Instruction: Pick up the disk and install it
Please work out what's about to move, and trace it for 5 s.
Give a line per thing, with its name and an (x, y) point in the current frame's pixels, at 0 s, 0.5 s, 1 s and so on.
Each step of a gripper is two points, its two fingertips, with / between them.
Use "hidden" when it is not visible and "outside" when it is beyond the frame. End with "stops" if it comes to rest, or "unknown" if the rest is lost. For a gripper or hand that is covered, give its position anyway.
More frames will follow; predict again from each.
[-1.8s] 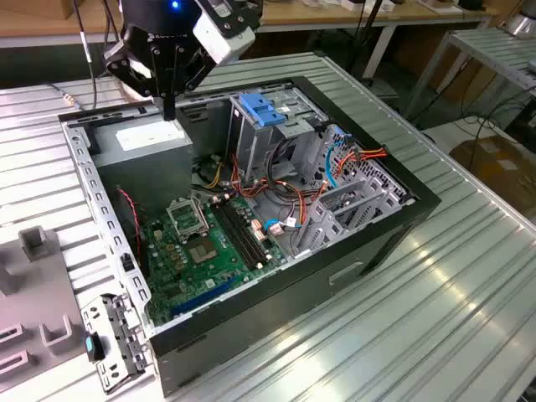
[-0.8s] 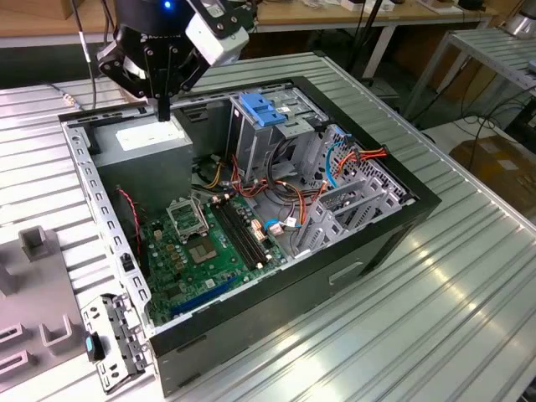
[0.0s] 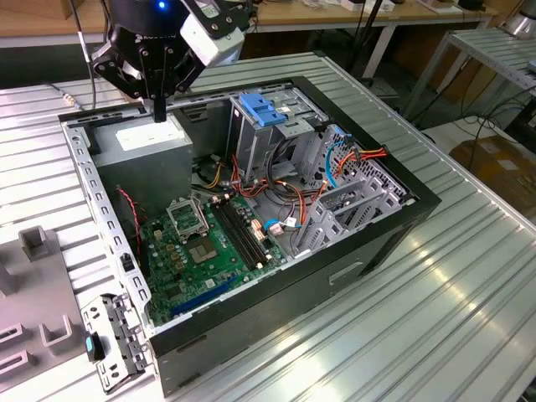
gripper: (159, 121)/(159, 121) (156, 121)/(156, 121) (154, 122)/(153, 122) (152, 122)/(151, 122) (149, 123)/(148, 123) (146, 123)/(146, 123) (144, 124)/(144, 124) (142, 124)/(141, 124) (140, 125)/(139, 125) (137, 125)/(137, 125) (135, 126)/(135, 126)

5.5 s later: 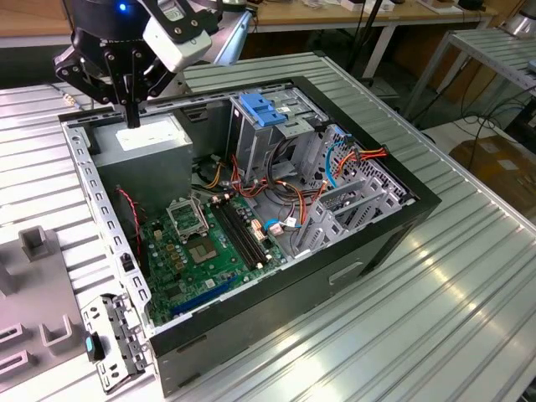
gripper: (133, 126)/(133, 126) (131, 127)/(131, 127) (129, 127)/(128, 127) (127, 127)/(126, 128) (124, 128)/(124, 128) (123, 128)/(123, 128) (122, 129)/(121, 129) (120, 129)/(120, 129) (118, 129)/(118, 129) (115, 130)/(114, 130) (111, 131)/(110, 131)

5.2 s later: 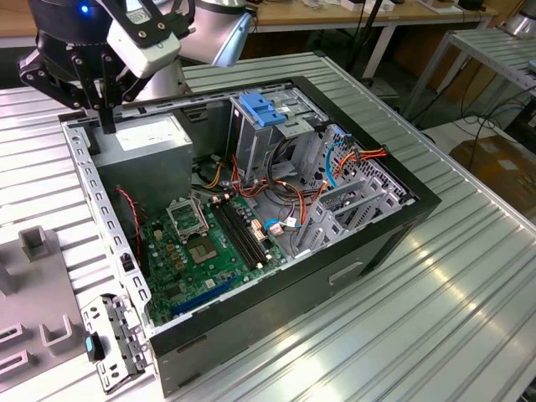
gripper: (109, 131)/(108, 131) (105, 132)/(105, 132) (102, 133)/(101, 133) (97, 134)/(96, 134) (91, 135)/(91, 135) (87, 136)/(86, 136) (82, 137)/(81, 137) (72, 139)/(72, 139) (65, 140)/(64, 140) (57, 142)/(56, 142) (49, 143)/(48, 143)

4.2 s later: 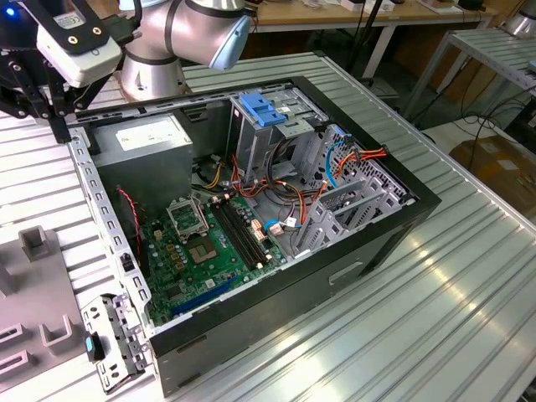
gripper: (62, 141)/(61, 141) (54, 142)/(53, 142) (44, 144)/(43, 144) (36, 146)/(35, 146) (28, 147)/(27, 147) (18, 149)/(18, 149) (11, 151)/(10, 151) (1, 152)/(0, 153) outside outside outside

